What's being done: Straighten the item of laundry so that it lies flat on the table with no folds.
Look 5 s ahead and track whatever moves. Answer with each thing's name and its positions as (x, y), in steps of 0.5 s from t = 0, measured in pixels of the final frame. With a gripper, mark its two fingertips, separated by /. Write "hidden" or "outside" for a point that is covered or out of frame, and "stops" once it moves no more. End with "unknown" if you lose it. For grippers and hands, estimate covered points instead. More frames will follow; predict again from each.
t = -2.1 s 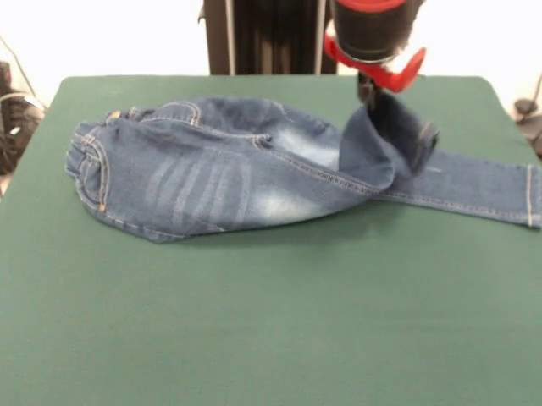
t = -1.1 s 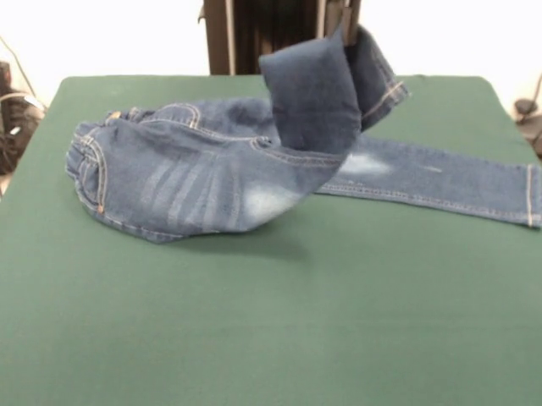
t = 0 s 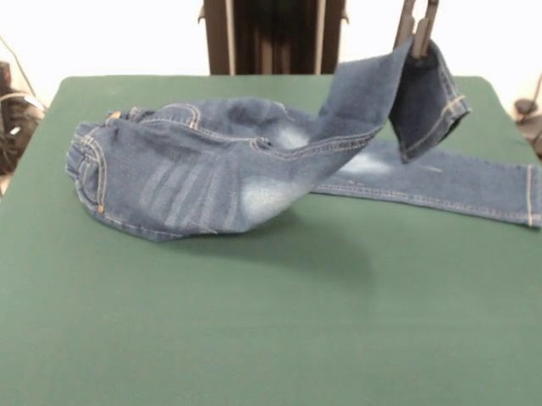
blue denim jeans: (285, 154) (279, 152) (277, 154) (281, 154) (283, 158) (288, 160) (304, 155) (318, 153) (322, 160) stops
gripper: (409, 56)/(409, 56) (365, 53)/(365, 53) (351, 57)/(351, 57) (386, 57)/(386, 57) (434, 59)/(434, 59) (440, 63)/(440, 63) (485, 40)/(485, 40) (533, 14)/(533, 14) (525, 22)/(525, 22) (453, 102)/(453, 102) (416, 56)/(416, 56)

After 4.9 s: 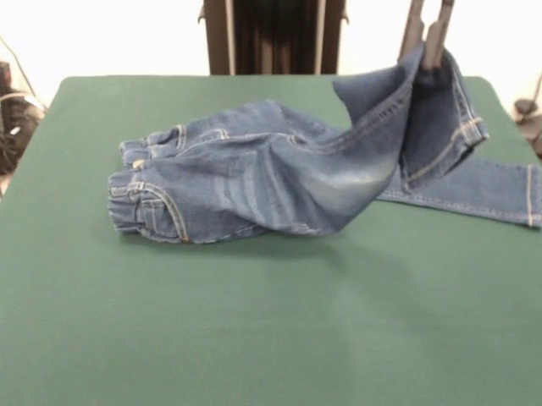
blue denim jeans: (322, 164) (324, 156) (315, 185) (294, 209) (295, 216) (303, 219) (311, 223) (315, 225) (316, 226) (317, 229) (318, 233)
gripper: (419, 63)/(419, 63) (459, 11)/(459, 11) outside (235, 65)/(235, 65) (299, 71)/(299, 71) (374, 74)/(374, 74) (420, 97)/(420, 97) (454, 109)/(454, 109) (487, 110)/(487, 110) (503, 120)/(503, 120) (516, 139)/(516, 139)

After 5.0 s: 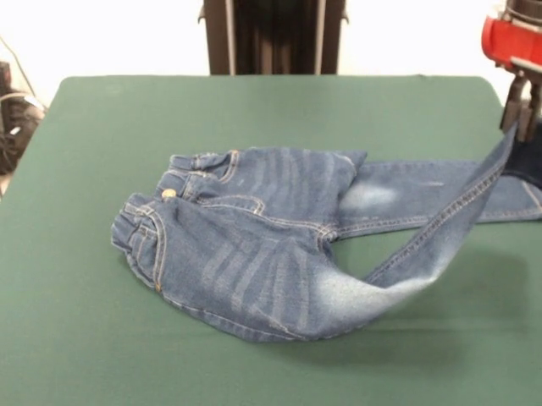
gripper: (516, 139)/(516, 139) (527, 155)/(527, 155) (539, 180)/(539, 180) outside/(519, 190) outside/(518, 186) outside/(512, 107) (440, 34)/(403, 22) (331, 33)/(304, 20) (358, 52)/(328, 37) (370, 68)/(339, 53) (324, 85)/(296, 69)

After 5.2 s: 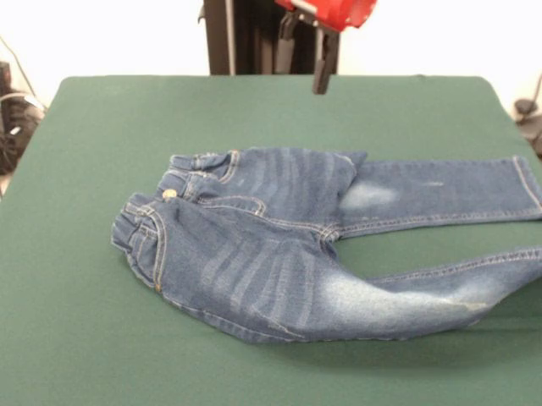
gripper: (310, 91)/(284, 75) (304, 114)/(278, 98) (312, 128)/(287, 112) (308, 155)/(284, 141) (284, 167)/(269, 158) (272, 163)/(272, 163) (273, 158)/(273, 158) (276, 149)/(276, 149) (262, 163)/(262, 163) (245, 181)/(245, 181) (258, 191)/(258, 191)

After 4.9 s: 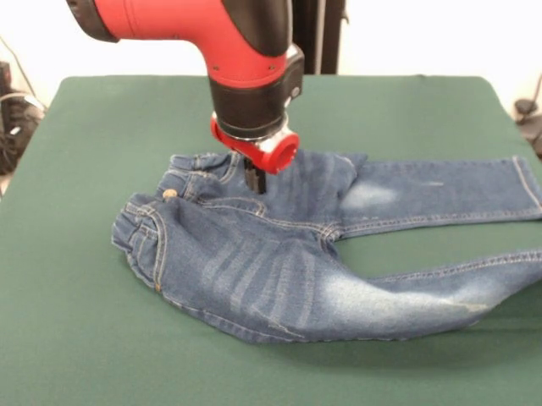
gripper: (255, 190)/(255, 190) (265, 187)/(265, 187) (242, 181)/(242, 181) (235, 184)/(235, 184) (235, 189)/(235, 189) (230, 185)/(230, 185) (176, 147)/(176, 147) (131, 117)/(131, 117) (172, 113)/(172, 113) (213, 117)/(213, 117) (256, 137)/(256, 137)

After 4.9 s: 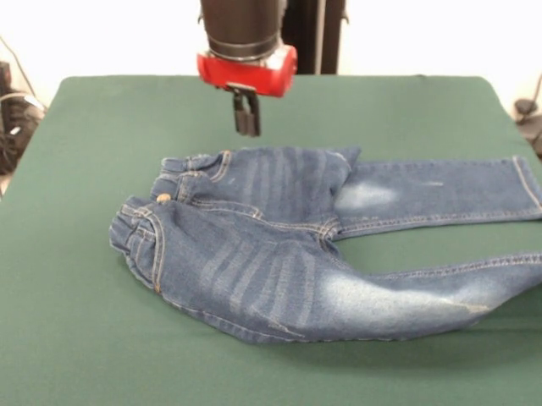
blue denim jeans: (319, 242) (319, 242) (319, 242) (319, 243) (318, 242) (311, 238) (309, 237) (304, 236) stops
gripper: (255, 136)/(255, 136) (278, 154)/(278, 154) (286, 180)/(286, 180) (282, 190)/(282, 190) (246, 197)/(246, 197) (213, 195)/(213, 195) (210, 195)/(210, 195) (162, 186)/(162, 186) (106, 164)/(106, 164) (135, 151)/(135, 151) (171, 154)/(171, 154)

